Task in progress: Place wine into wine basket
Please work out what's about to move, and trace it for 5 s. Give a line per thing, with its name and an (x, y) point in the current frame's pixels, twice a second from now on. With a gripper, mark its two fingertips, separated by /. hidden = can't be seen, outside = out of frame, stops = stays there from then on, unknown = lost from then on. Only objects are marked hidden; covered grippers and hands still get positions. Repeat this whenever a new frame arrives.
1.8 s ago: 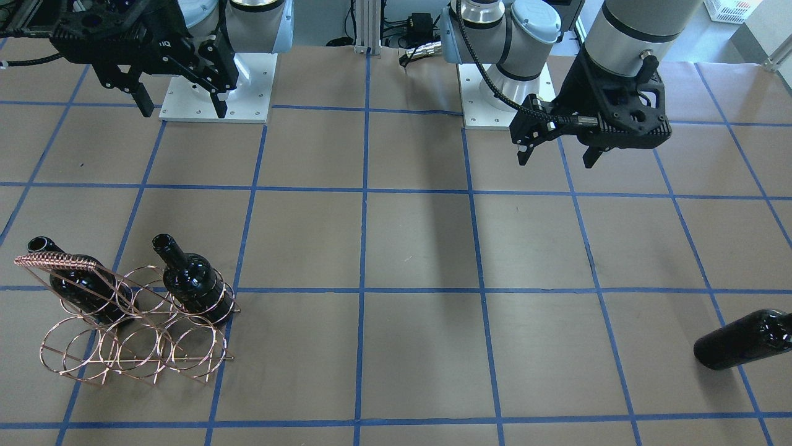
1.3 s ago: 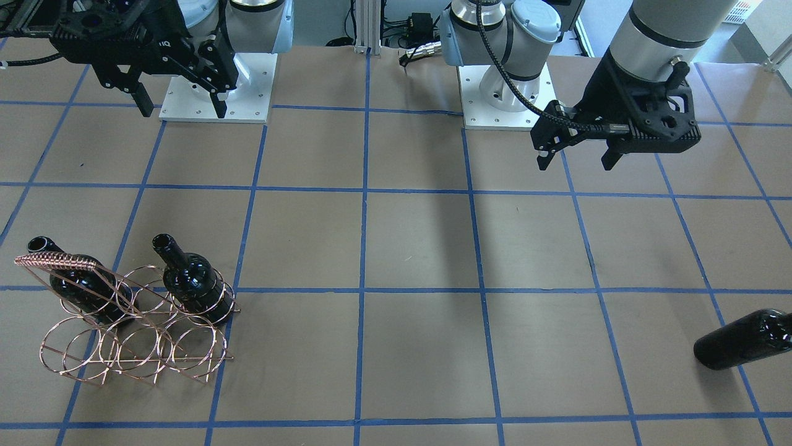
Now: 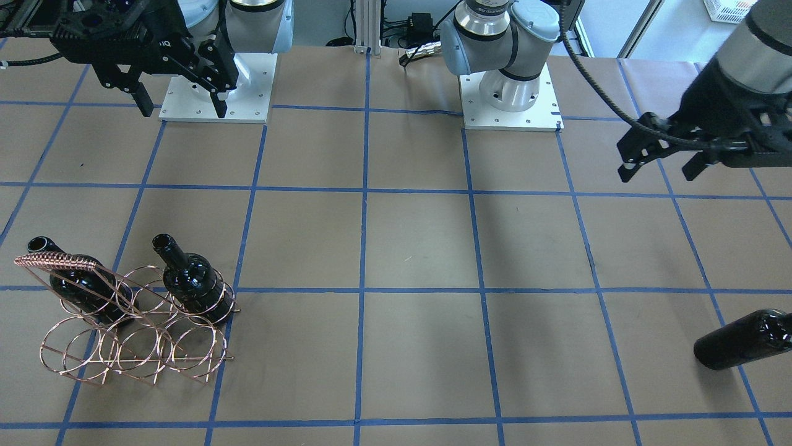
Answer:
dark wine bottle: (750, 338) (750, 338) (750, 338) (750, 338) (750, 338) (750, 338) (750, 337) (751, 333) (711, 318) (630, 292) (549, 267)
robot's left gripper: (684, 175)/(624, 177) outside/(752, 208) outside outside outside outside/(787, 320) outside/(788, 322) outside outside/(785, 303) (716, 274)/(697, 277) (594, 244)/(575, 246)

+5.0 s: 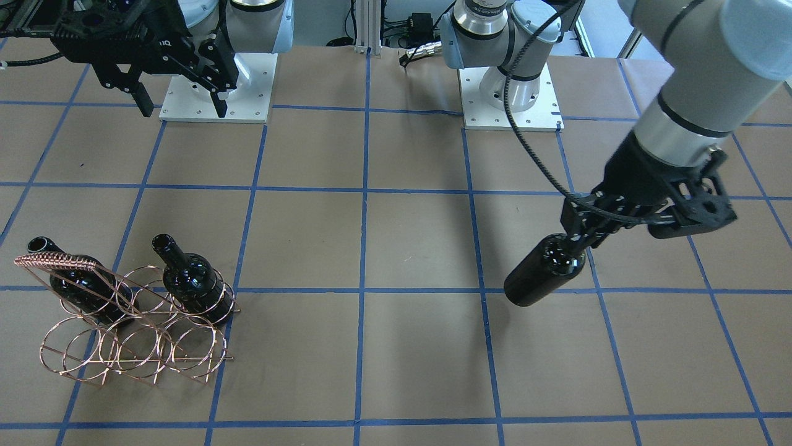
dark wine bottle: (548, 266) (490, 248) (458, 237) (443, 232) (437, 229) (436, 226) stops
robot's left gripper: (593, 243)/(574, 246) (503, 222)/(485, 224) (463, 209)/(445, 209) (457, 209)/(439, 210) (463, 216)/(445, 216) (458, 213)/(440, 214) (456, 210)/(437, 211) (478, 203)/(429, 204) (517, 185)/(460, 189) (613, 173)/(553, 177) (618, 162)/(559, 166)
robot's right gripper: (223, 119)/(155, 117) (223, 119)/(155, 117) (223, 118)/(155, 117) (223, 118)/(155, 117) (223, 118)/(155, 117) (223, 118)/(155, 117) (223, 118)/(156, 117) (224, 118)/(156, 117) (226, 118)/(158, 116) (279, 124)/(214, 118) (376, 155)/(315, 147)

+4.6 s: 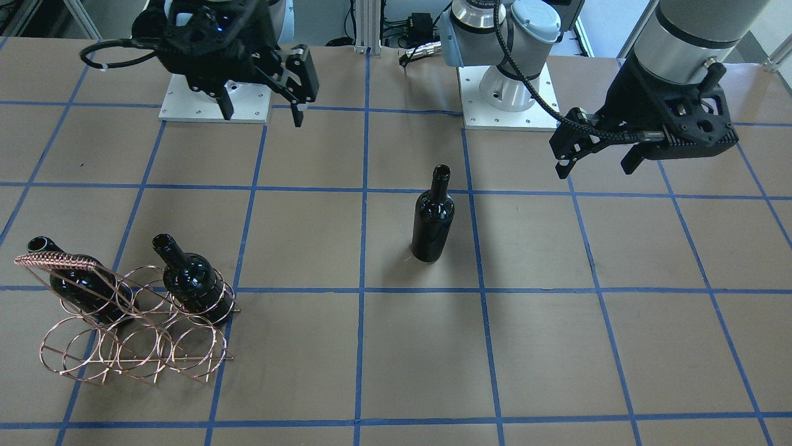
robot's left gripper: (621, 170)/(561, 175) (617, 159)/(557, 162) (608, 151)/(550, 154) stops
robot's right gripper: (297, 127)/(233, 121) (392, 162)/(331, 154) (453, 179)/(396, 174) (468, 190)/(414, 186) (464, 198)/(413, 194) (458, 200)/(416, 198) (443, 201)/(431, 201) (439, 201)/(439, 201) (453, 203)/(427, 201) (461, 199)/(417, 197) (452, 199)/(434, 198)

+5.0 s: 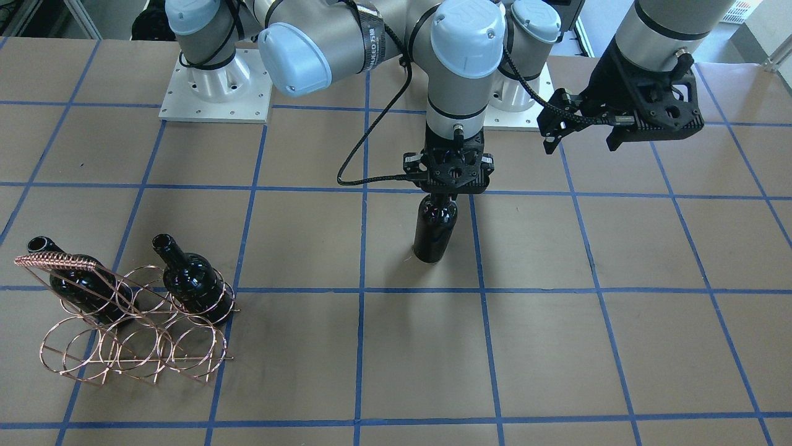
dark wine bottle: (437, 222) (409, 217) (359, 212) (266, 205) (163, 209) (116, 225) (115, 248) (114, 270) (122, 269) (129, 272) (134, 278)
robot's left gripper: (607, 146)/(550, 150) (607, 146)/(550, 150) (608, 146)/(550, 149) (598, 150)/(540, 151) (582, 150)/(523, 150) stops
robot's right gripper: (452, 199)/(434, 198) (445, 196)/(426, 196) (381, 180)/(360, 181) (272, 168)/(249, 170) (131, 162)/(106, 163) (76, 195)/(48, 196) (74, 222)/(46, 223) (83, 241)/(57, 242) (97, 253)/(72, 254) (99, 253)/(74, 254) (114, 273)/(91, 275)

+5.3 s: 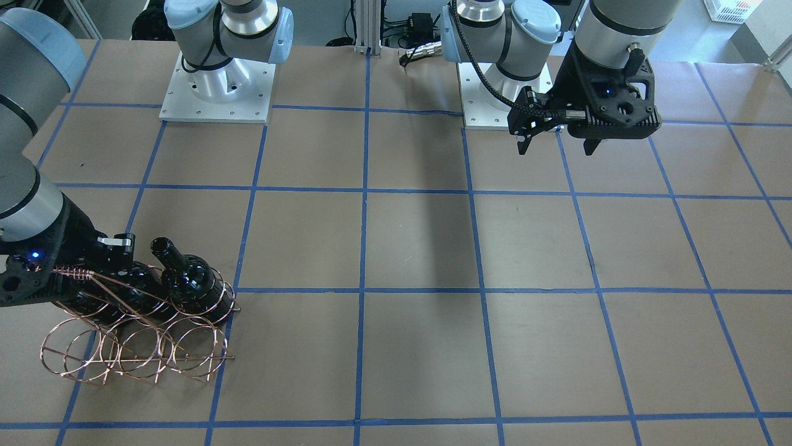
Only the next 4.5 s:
robot's right gripper: (124, 279)/(101, 281) (130, 276)/(89, 280) (117, 217)/(41, 222) (130, 128)/(52, 126) (203, 125)/(132, 120) (241, 146)/(171, 147) (216, 149)/(147, 149) (220, 143)/(151, 141) stops

